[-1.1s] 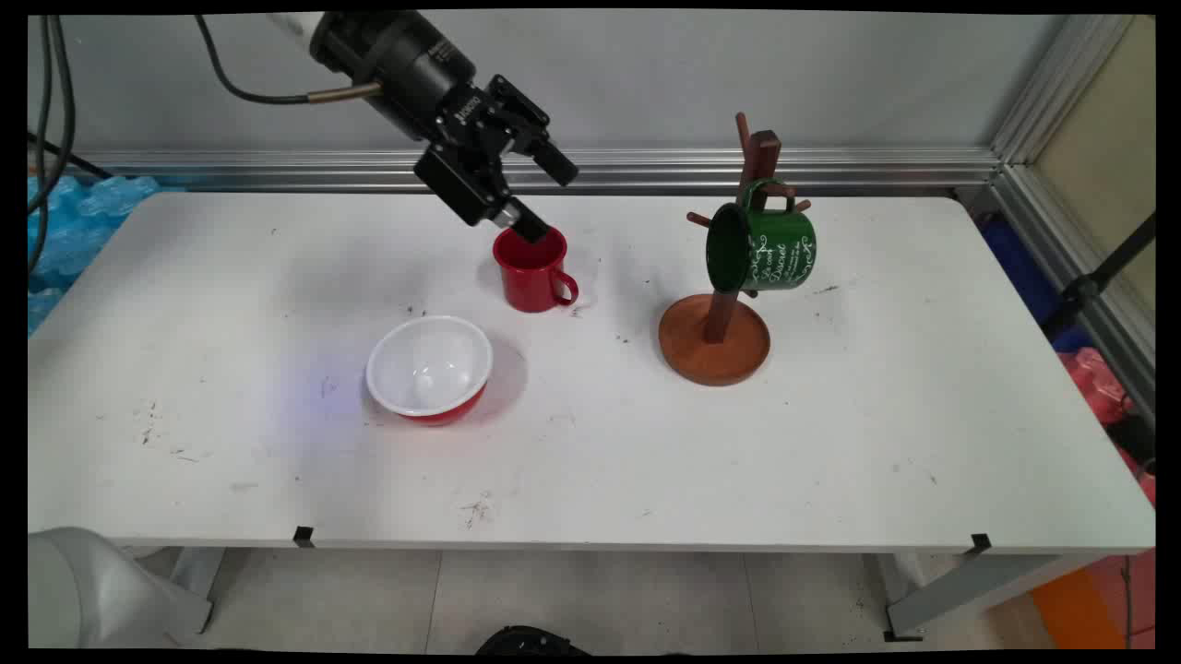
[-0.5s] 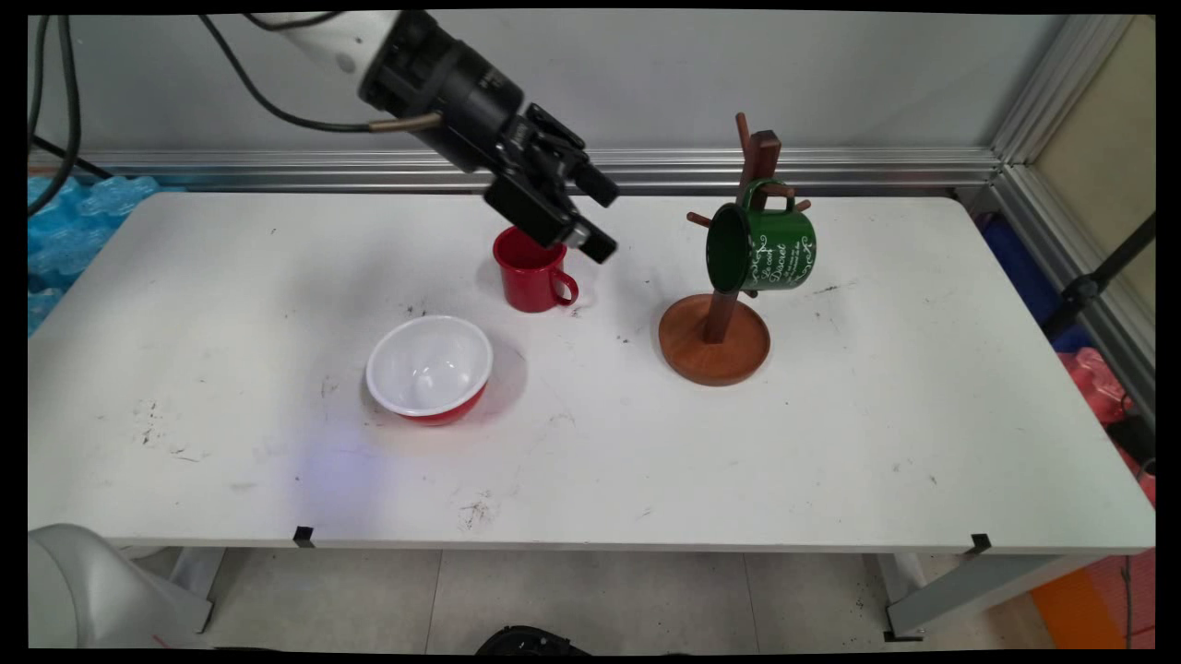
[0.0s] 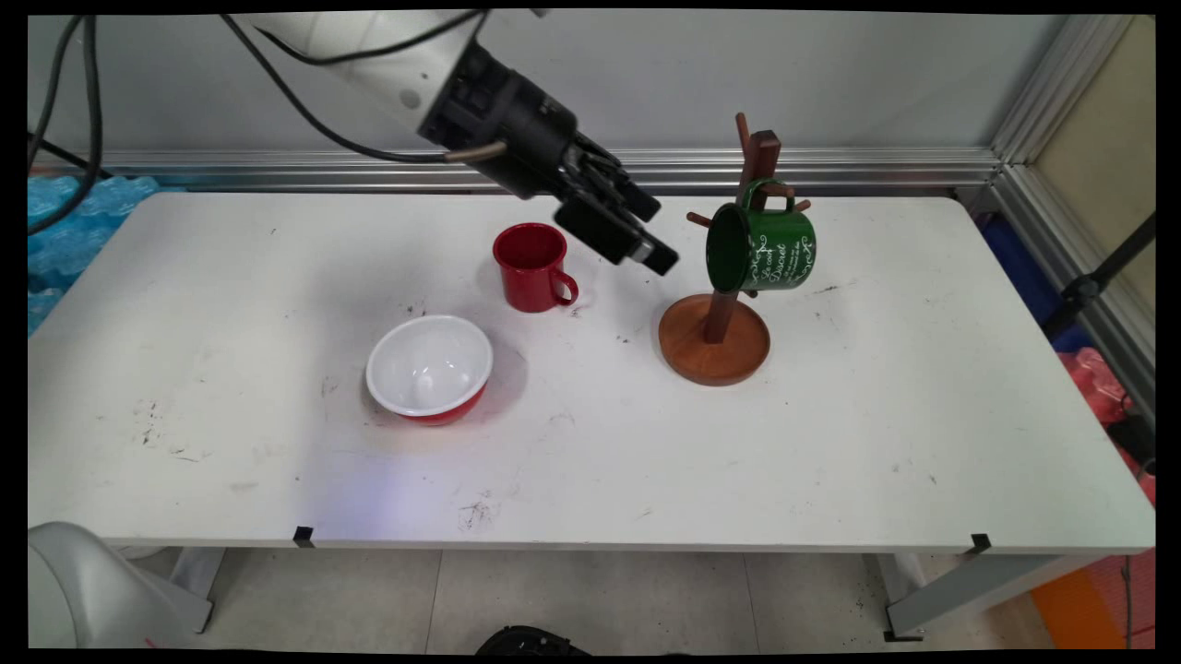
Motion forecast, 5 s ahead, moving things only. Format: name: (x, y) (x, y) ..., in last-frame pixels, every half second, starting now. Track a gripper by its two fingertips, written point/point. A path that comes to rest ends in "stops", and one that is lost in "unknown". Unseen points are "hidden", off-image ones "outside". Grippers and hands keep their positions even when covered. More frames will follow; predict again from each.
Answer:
green mug with white lettering: (762, 243) (762, 243) (762, 243) (762, 243) (762, 243) (764, 244) (771, 245) (769, 246) (775, 248) (791, 242) (796, 248)
black robot gripper: (668, 264)/(653, 210) (710, 276)/(684, 222) (740, 282)/(710, 229) (770, 286)/(738, 231) (797, 289)/(762, 232) (807, 285)/(777, 238) (791, 275)/(786, 264) (789, 274)/(784, 263) (791, 269)/(787, 258) (811, 266)/(805, 255) (811, 275)/(805, 262)

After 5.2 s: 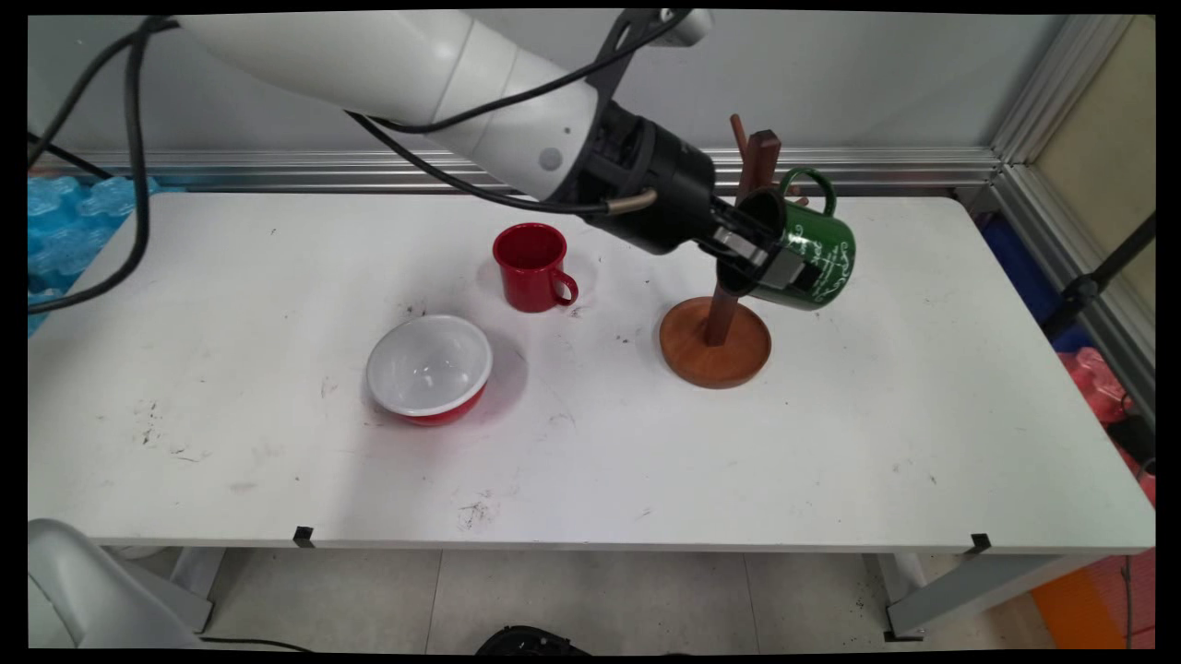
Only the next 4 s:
green mug with white lettering: (797, 251) (730, 243) (664, 241) (620, 253) (592, 281) (565, 310) (551, 330) (551, 345) (550, 359)
black robot gripper: (810, 278)/(805, 266) (740, 278)/(738, 266) (668, 281)/(668, 269) (618, 295)/(620, 284) (590, 324)/(591, 313) (561, 352)/(563, 341) (552, 371)/(553, 360) (561, 382)/(559, 371) (569, 392)/(564, 381)

